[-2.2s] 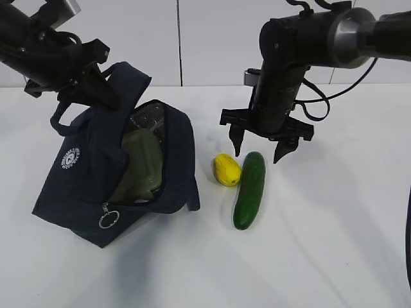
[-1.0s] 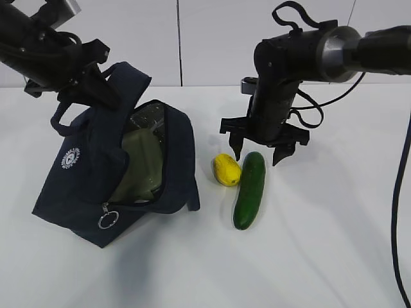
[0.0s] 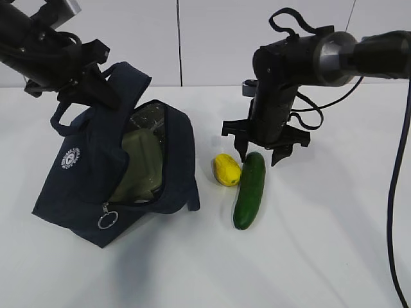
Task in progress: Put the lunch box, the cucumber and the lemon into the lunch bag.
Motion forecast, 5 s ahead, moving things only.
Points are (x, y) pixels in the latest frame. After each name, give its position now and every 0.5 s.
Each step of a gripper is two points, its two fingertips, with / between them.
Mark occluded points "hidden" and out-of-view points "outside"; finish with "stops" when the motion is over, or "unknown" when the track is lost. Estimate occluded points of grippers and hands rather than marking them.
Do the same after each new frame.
green cucumber: (250, 191) (250, 191) (250, 191) (249, 191) (249, 191) (248, 170) (240, 139) (208, 121) (170, 109) (157, 116) (144, 124)
robot's right gripper: (243, 161)/(269, 164) (244, 162)/(268, 165) (242, 163)/(267, 166) (244, 163)/(265, 166) (245, 164)/(264, 166) (248, 163)/(265, 165) (238, 106)/(256, 108) (204, 95)/(221, 101) (166, 81)/(182, 90) (142, 97)/(157, 107) (137, 96)/(152, 107)

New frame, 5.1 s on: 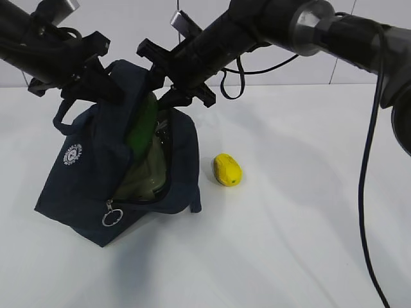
robot's right gripper: (135, 98)/(150, 108) (127, 113)/(147, 125) (136, 118)/(160, 128) (180, 100)/(206, 102) (205, 118)/(230, 115) (222, 147)/(247, 142) (219, 152)/(244, 149) (217, 158)/(241, 154) (217, 172)/(240, 168) (211, 172)/(234, 168) (210, 180)/(233, 176)

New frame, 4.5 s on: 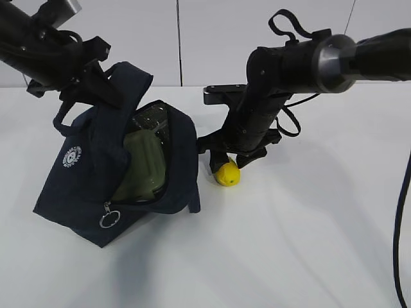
yellow lemon: (227, 170) (225, 172) (224, 165) (218, 139) (191, 95) (162, 98) (139, 140) (118, 179) (122, 189) stops
robot's right gripper: (211, 172)/(234, 167) (210, 180)/(233, 176) (212, 181)/(231, 178) (207, 146)/(227, 143) (170, 95)/(192, 100) (143, 97)/(164, 106) (129, 118)/(149, 127) (128, 121)/(152, 131) (165, 108)/(190, 110) (195, 130)/(222, 129) (191, 137)/(218, 144)

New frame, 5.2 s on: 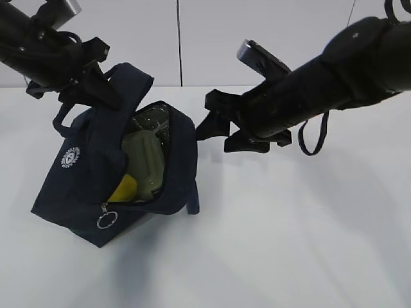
navy lunch bag: (118, 162) (118, 162) (118, 162) (118, 162) (118, 162) (118, 162) (118, 162) (117, 162) (117, 163) (128, 160) (158, 156)
yellow lemon: (122, 189) (122, 189) (122, 189) (122, 189) (122, 189) (122, 189) (122, 189) (121, 189) (118, 192) (119, 194) (153, 193)
olive green lunch box: (138, 166) (138, 166) (138, 166) (138, 166) (138, 166) (138, 166) (138, 166) (138, 166) (137, 165) (144, 165) (167, 161)
robot's left gripper: (133, 105)/(133, 105) (133, 106)/(133, 106) (133, 106)/(133, 106) (133, 106)/(133, 106) (133, 106)/(133, 106) (133, 106)/(133, 106) (133, 106)/(133, 106) (133, 106)/(133, 106) (134, 109)/(134, 109) (142, 103)/(142, 103) (162, 106)/(162, 106)
robot's right gripper: (197, 137)/(221, 147) (202, 145)/(217, 161) (196, 146)/(206, 162) (188, 147)/(199, 162) (186, 148)/(197, 162) (180, 162)/(189, 172) (177, 165)/(185, 175) (180, 170)/(182, 171) (179, 170)/(179, 171) (184, 156)/(184, 157) (206, 138)/(206, 138)

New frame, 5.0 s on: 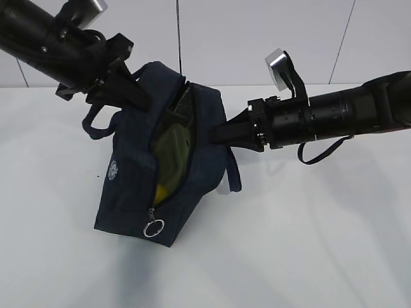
navy lunch bag: (161, 156) (188, 148) (207, 141) (228, 130) (234, 132) (242, 141) (243, 143) stops
olive green lunch box: (169, 161) (192, 157) (210, 149) (228, 138) (233, 140) (243, 147) (245, 150) (246, 151) stops
robot's left gripper: (165, 106)/(165, 106) (191, 99)/(191, 99) (214, 115)/(214, 115) (220, 93)/(220, 93) (222, 97)/(222, 97) (240, 111)/(240, 111) (236, 104)/(236, 104) (236, 107)/(236, 107) (233, 110)/(239, 107) (230, 115)/(244, 106) (212, 98)/(225, 90)
robot's right gripper: (207, 138)/(207, 138) (227, 132)/(227, 132) (241, 126)/(242, 126) (254, 97)/(255, 97) (263, 101)/(263, 101) (267, 105)/(268, 105) (269, 109)/(270, 109) (264, 114)/(265, 114) (261, 112)/(267, 113) (259, 91)/(267, 93) (267, 84)/(275, 85)

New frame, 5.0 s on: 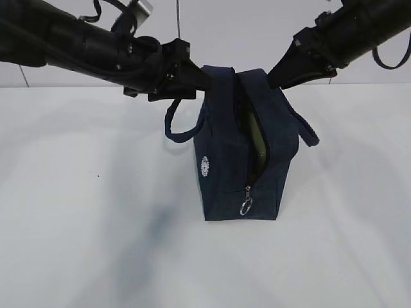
robot's left gripper: (211, 95)/(224, 87) (209, 83)/(223, 79) (201, 95)/(215, 94) (222, 123)/(238, 121) (226, 138)/(242, 137) (228, 152)/(244, 149) (223, 144)/(239, 141) (229, 142)/(232, 141) (233, 145)/(233, 145) (234, 148)/(234, 148) (234, 149)/(235, 149)
robot's right gripper: (267, 83)/(276, 84) (276, 80)/(286, 81) (295, 80)/(306, 79) (292, 112)/(302, 112) (294, 145)/(304, 143) (292, 160)/(301, 158) (291, 159)/(300, 156) (291, 158)/(300, 155) (285, 168)/(293, 164) (274, 184)/(281, 179) (267, 211)/(270, 201)

